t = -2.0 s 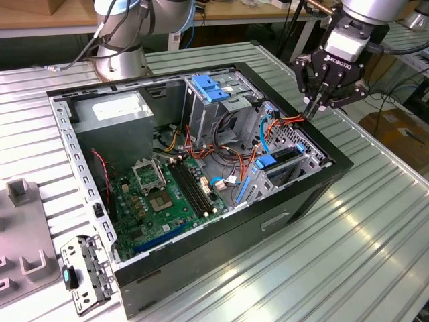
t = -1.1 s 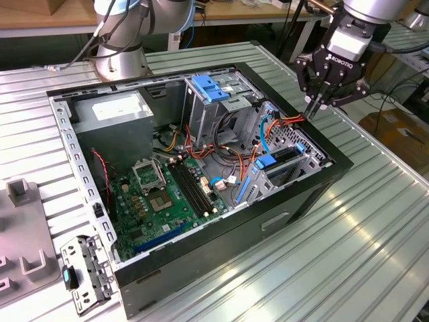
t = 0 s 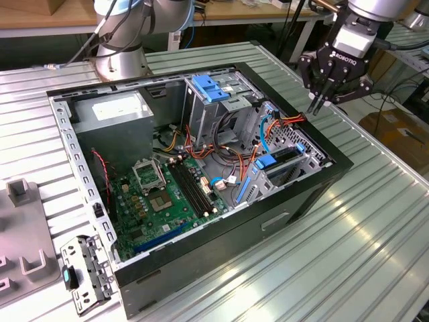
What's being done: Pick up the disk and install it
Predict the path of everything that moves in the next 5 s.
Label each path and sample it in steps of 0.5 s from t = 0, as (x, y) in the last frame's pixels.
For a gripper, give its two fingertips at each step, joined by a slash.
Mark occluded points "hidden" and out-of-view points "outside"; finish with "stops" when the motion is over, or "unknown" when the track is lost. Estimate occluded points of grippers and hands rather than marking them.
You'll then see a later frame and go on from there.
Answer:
gripper: (312, 109)/(316, 110) (312, 108)/(316, 110) (312, 108)/(316, 110) (312, 109)/(316, 110) (311, 109)/(315, 110) (308, 109)/(317, 111) (306, 110)/(317, 112) (305, 111)/(315, 113) stops

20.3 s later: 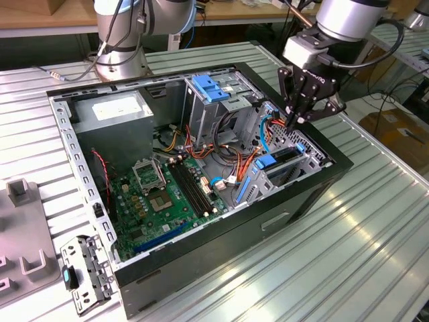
black SATA power connector: (288, 127) (288, 130) (287, 132) (286, 134) (286, 136) (285, 138) (285, 140) (284, 141) stops
gripper: (291, 124)/(293, 126) (291, 126)/(293, 128) (291, 131)/(294, 133) (290, 133)/(292, 135) (290, 135)/(292, 137) (290, 138)/(293, 141) (289, 140)/(292, 142) (289, 141)/(291, 143) stops

